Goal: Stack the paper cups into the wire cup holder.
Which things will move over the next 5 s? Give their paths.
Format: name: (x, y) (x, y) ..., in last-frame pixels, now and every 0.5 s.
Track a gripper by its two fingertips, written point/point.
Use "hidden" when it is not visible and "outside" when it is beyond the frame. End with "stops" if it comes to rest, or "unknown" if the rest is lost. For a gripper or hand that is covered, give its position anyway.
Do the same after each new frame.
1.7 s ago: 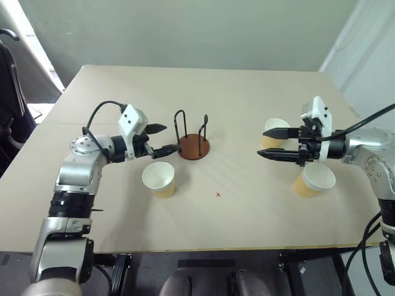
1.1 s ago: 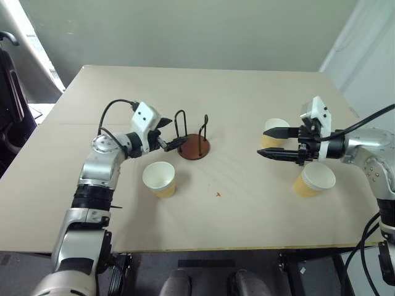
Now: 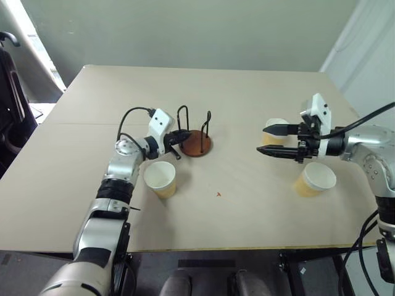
wire cup holder with wooden base: (195, 136) (206, 146) (218, 159) (230, 171) (231, 182) (233, 186) stops
left gripper: (189, 131)/(192, 133) (202, 141)/(204, 143) (216, 152)/(216, 154) (229, 163)/(228, 165) (232, 163)/(231, 178) (234, 157)/(231, 186) (217, 147)/(214, 174) (200, 122)/(201, 149) (194, 112)/(199, 137) (194, 109)/(199, 135) (194, 112)/(198, 139)
right gripper: (262, 129)/(256, 149) (272, 131)/(267, 151) (284, 135)/(279, 156) (295, 139)/(292, 162) (295, 139)/(292, 163) (294, 138)/(291, 162) (286, 126)/(281, 150) (286, 118)/(279, 139) (284, 119)/(274, 137) (282, 123)/(271, 140) (278, 128)/(268, 145)

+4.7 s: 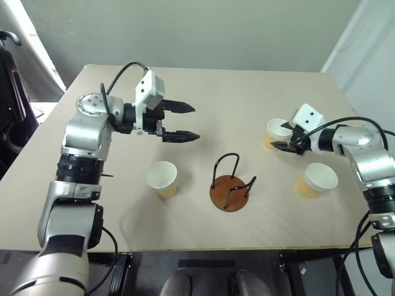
yellow and white paper cup: (277, 134) (276, 134) (276, 133) (277, 130) (270, 126) (255, 140) (250, 155) (239, 172) (231, 183) stops
left gripper: (195, 110)/(200, 136) (193, 114)/(197, 141) (190, 117)/(192, 144) (187, 119)/(184, 149) (190, 122)/(185, 154) (195, 126)/(190, 156) (197, 127)/(192, 157) (198, 125)/(193, 155) (202, 125)/(197, 156) (208, 128)/(202, 159) (210, 129)/(204, 161)
right gripper: (280, 125)/(270, 143) (276, 129)/(266, 146) (275, 134)/(269, 143) (274, 135)/(271, 138) (267, 132)/(264, 136) (255, 148)/(251, 153) (250, 162)/(246, 167) (239, 157)/(235, 173) (247, 137)/(242, 167) (283, 151)/(278, 180) (311, 166)/(305, 194)

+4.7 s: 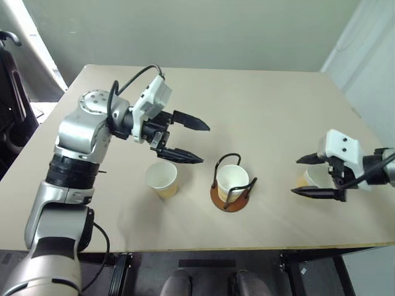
wire cup holder with wooden base: (230, 186) (230, 186) (230, 186) (230, 186) (230, 186) (230, 186) (232, 187) (235, 190) (237, 192) (234, 189) (234, 189)
yellow and white paper cup: (231, 183) (231, 183) (231, 183) (231, 183) (231, 183) (231, 183) (233, 184) (237, 186) (239, 188) stops
yellow and white paper cup: (317, 180) (317, 180) (315, 178) (307, 171) (264, 131) (254, 150) (248, 163) (246, 172) (243, 179) (242, 174) (239, 184)
left gripper: (210, 129)/(204, 161) (210, 129)/(204, 161) (210, 129)/(204, 161) (207, 129)/(201, 160) (201, 139)/(191, 170) (203, 138)/(194, 169) stops
right gripper: (296, 162)/(291, 190) (322, 170)/(314, 197) (314, 177)/(310, 190) (305, 178)/(301, 182) (263, 141)/(259, 145) (255, 159)/(250, 164) (247, 168)/(244, 178) (240, 171)/(241, 188) (233, 171)/(237, 194) (237, 153)/(240, 175) (244, 150)/(247, 173)

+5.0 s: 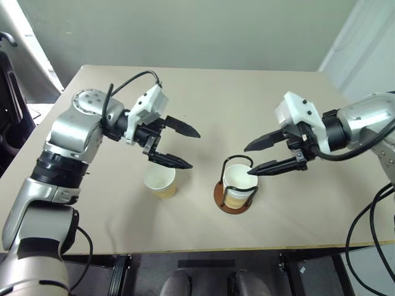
yellow and white paper cup: (161, 179) (159, 180) (158, 181) (158, 181) (158, 181) (161, 176) (171, 156) (207, 121) (232, 135) (242, 155) (242, 161)
left gripper: (201, 137)/(193, 166) (182, 148)/(174, 182) (170, 158)/(161, 193) (168, 165)/(157, 198) (165, 176)/(153, 206) (164, 182)/(158, 200) (172, 165)/(175, 170) (208, 132)/(211, 137) (231, 146)/(233, 152) (240, 165)/(241, 172) (239, 164)/(238, 176)
right gripper: (244, 150)/(247, 173) (246, 151)/(247, 173) (253, 149)/(252, 171) (260, 147)/(259, 168) (260, 147)/(260, 169) (263, 148)/(262, 170) (270, 152)/(268, 173) (281, 161)/(280, 179) stops

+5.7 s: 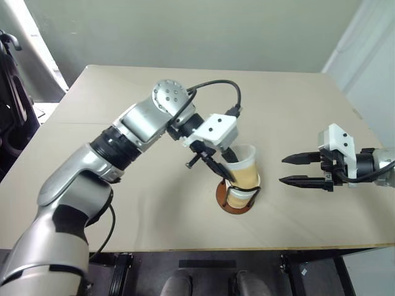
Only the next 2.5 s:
yellow and white paper cup: (241, 168) (244, 175) (241, 178) stops
left gripper: (238, 163)/(234, 181) (228, 135)/(225, 156) (204, 91)/(212, 117) (159, 102)/(179, 115) (150, 102)/(172, 110) (146, 99)/(170, 104)
right gripper: (281, 161)/(278, 179) (280, 153)/(275, 170) (278, 142)/(271, 157) (277, 134)/(267, 144) (282, 120)/(269, 127) (285, 114)/(271, 119)

